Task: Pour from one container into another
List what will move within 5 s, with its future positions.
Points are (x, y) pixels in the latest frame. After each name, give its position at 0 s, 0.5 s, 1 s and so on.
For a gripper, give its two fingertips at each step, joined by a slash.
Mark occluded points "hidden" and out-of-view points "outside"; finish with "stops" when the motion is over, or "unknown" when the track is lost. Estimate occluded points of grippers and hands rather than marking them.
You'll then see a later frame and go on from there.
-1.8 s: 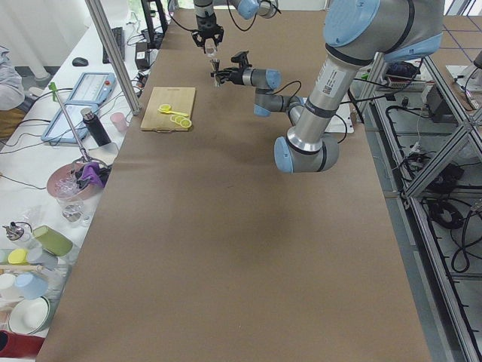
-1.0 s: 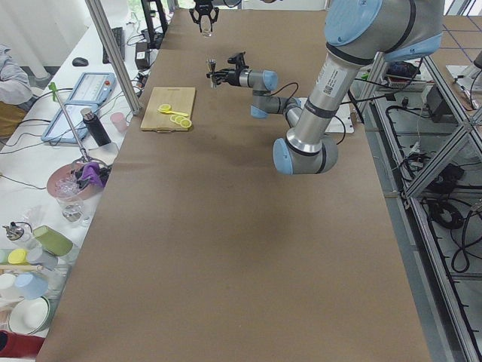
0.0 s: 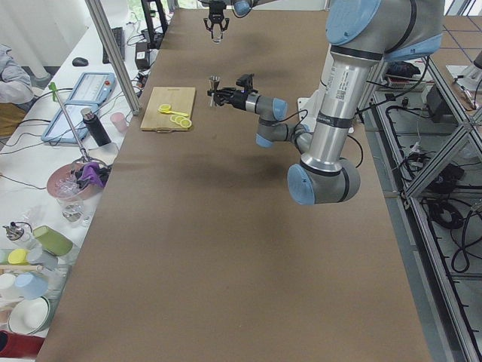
small clear glass: (217, 35) (216, 38) (218, 40) (220, 43) (222, 45) (222, 48) (223, 51) (223, 54) stops
steel jigger: (214, 91) (217, 123) (222, 154) (229, 184) (235, 212) (229, 210) (224, 207) (218, 205) (213, 207) (208, 209) (202, 211)
robot's left gripper: (208, 96)/(211, 95) (211, 125)/(213, 123) (215, 163)/(217, 161) (222, 196)/(223, 192) (229, 217)/(230, 213) (230, 227)/(230, 222) (226, 223)/(226, 218) (212, 210)/(211, 206) (201, 211)/(199, 207) (198, 216)/(196, 212) (197, 217)/(195, 213)
robot's right gripper: (222, 41)/(214, 41) (222, 44)/(214, 44) (222, 45)/(215, 45) (224, 47)/(217, 46) (227, 51)/(220, 49) (227, 55)/(220, 54) (227, 58)/(220, 56) (227, 59)/(220, 57) (227, 59)/(220, 57) (228, 58)/(219, 56) (230, 57)/(217, 54)

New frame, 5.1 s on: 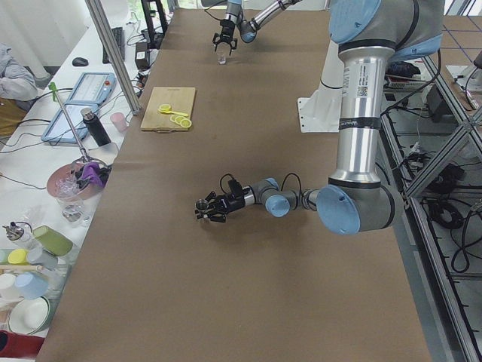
robot's left gripper: (197, 217)/(195, 213) (197, 216)/(195, 212) (199, 219)/(195, 208) (203, 220)/(196, 201) (210, 213)/(205, 194) (217, 205)/(214, 187) (226, 188)/(225, 171) (233, 168)/(232, 156) (220, 136)/(225, 125) (198, 137)/(206, 123) (195, 182)/(199, 163)
robot's right gripper: (230, 57)/(217, 53) (222, 51)/(209, 46) (212, 41)/(200, 37) (201, 28)/(194, 25) (203, 22)/(199, 18) (211, 16)/(212, 12) (217, 11)/(222, 6) (221, 11)/(227, 5) (224, 11)/(230, 5) (224, 9)/(230, 3) (230, 8)/(235, 2)

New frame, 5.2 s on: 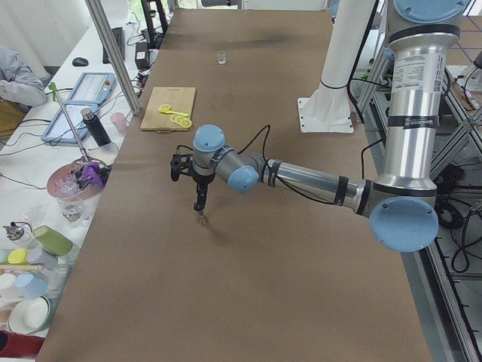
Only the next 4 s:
robot's left gripper: (200, 200)/(201, 179) (215, 242)/(218, 217) (224, 254)/(229, 228) (227, 261)/(233, 234) (230, 275)/(239, 247) (237, 279)/(244, 249) (238, 279)/(245, 250) (236, 272)/(241, 242) (236, 269)/(237, 240)

